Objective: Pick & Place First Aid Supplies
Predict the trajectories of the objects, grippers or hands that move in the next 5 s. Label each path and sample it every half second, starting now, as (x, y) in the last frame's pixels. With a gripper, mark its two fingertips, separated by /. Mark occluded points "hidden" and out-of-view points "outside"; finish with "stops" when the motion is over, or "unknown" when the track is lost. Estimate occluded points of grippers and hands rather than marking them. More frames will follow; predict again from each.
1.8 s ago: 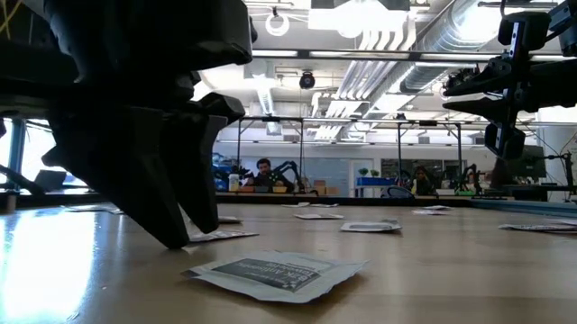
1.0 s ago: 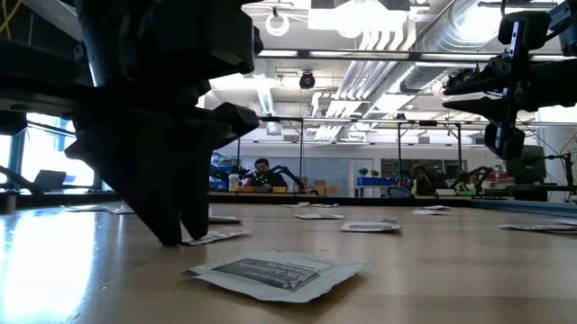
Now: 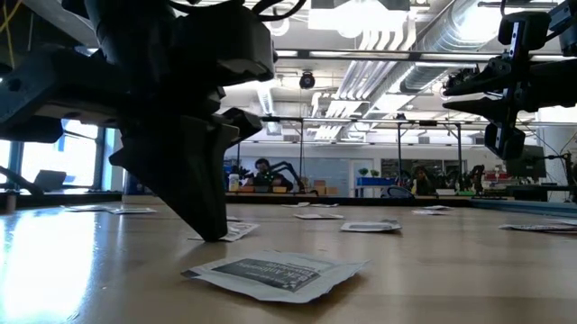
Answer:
small white wipe packet: (225, 232) (232, 231) (230, 231) (227, 231) (224, 231) (224, 230) (225, 230) (224, 229) (219, 226) (105, 167) hidden
robot's left gripper: (217, 241)/(216, 242) (242, 229)/(227, 236) (261, 232)/(254, 239) (240, 250)/(235, 257) (225, 228)/(218, 236) (216, 218)/(208, 226) (196, 222)/(188, 229) (179, 258)/(173, 267) (178, 269)/(178, 270) (118, 144)/(118, 144) outside

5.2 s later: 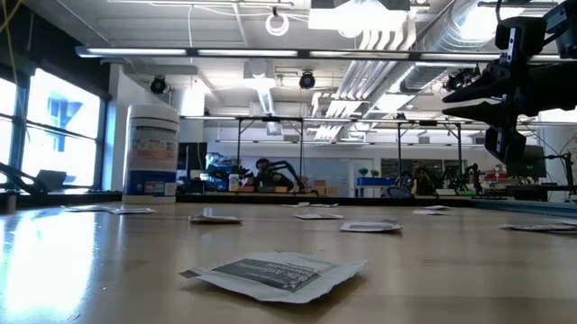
antiseptic towelette packet with dark label: (277, 274) (277, 274) (277, 274) (277, 274) (282, 275) (304, 276) (302, 272) (274, 253) (252, 238) stops
robot's left gripper: outside outside outside outside (223, 224)/(218, 227) (243, 247)/(240, 249) (256, 245)/(260, 251) (236, 228)/(238, 241) (254, 190)/(259, 193) (235, 212)/(244, 212) (241, 242)/(253, 245)

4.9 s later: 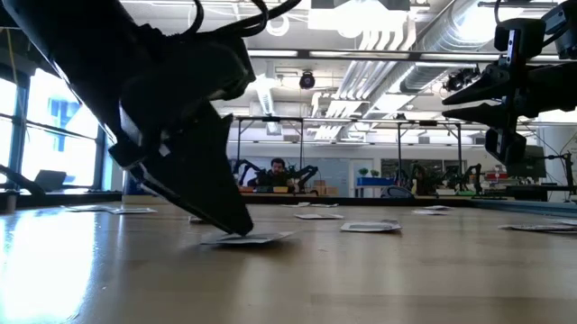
antiseptic towelette packet with dark label: (248, 238) (261, 235) (240, 235) (228, 235) (228, 235) (227, 235) (227, 232) (227, 228) (225, 223) (215, 163) (207, 120)
robot's left gripper: (235, 235)/(246, 237) (244, 252)/(247, 254) (238, 219)/(238, 219) (231, 190)/(232, 190) (242, 217)/(252, 220) (239, 218)/(250, 222) (244, 229)/(256, 233) (235, 251)/(242, 255) (239, 245)/(240, 245) (248, 176)/(248, 176) (231, 119)/(231, 119)
robot's right gripper: (442, 105)/(442, 113) (442, 105)/(442, 113) (442, 105)/(442, 113) (442, 105)/(442, 113) (442, 104)/(442, 113) (442, 105)/(442, 114) (442, 105)/(442, 114) (442, 105)/(442, 114) (435, 103)/(436, 110) (421, 86)/(421, 94) (360, 74)/(361, 81)

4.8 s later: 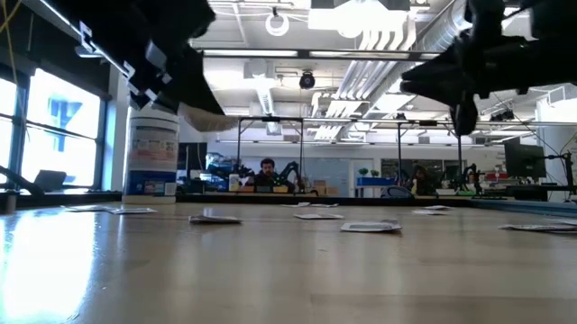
antiseptic towelette packet with dark label: (207, 120) (206, 121) (208, 110) (214, 91) (228, 83) (241, 84) (245, 93) (259, 95) hidden hidden hidden
robot's left gripper: (228, 127)/(228, 126) (227, 130)/(228, 130) (239, 105)/(239, 105) (237, 92)/(237, 92) (250, 76)/(250, 76) (265, 80)/(265, 80) (261, 80)/(266, 80) (231, 77)/(230, 65) (208, 88)/(203, 77) stops
robot's right gripper: (398, 77)/(398, 84) (300, 52)/(302, 60) (243, 55)/(245, 65) (246, 79)/(254, 102) (242, 68)/(253, 100) (246, 80)/(249, 89) (250, 93)/(250, 95) (258, 94)/(258, 94) (424, 81)/(424, 81) outside outside

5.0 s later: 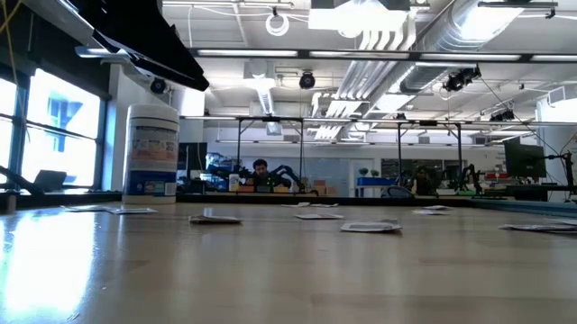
small white wipe packet: (568, 222) (568, 222) (568, 222) (568, 222) (568, 222) (568, 222) (563, 202) (558, 182) (554, 170) hidden hidden
robot's right gripper: outside outside outside (534, 165)/(536, 164) (563, 210)/(571, 208) outside outside (574, 228)/(574, 228) outside outside outside

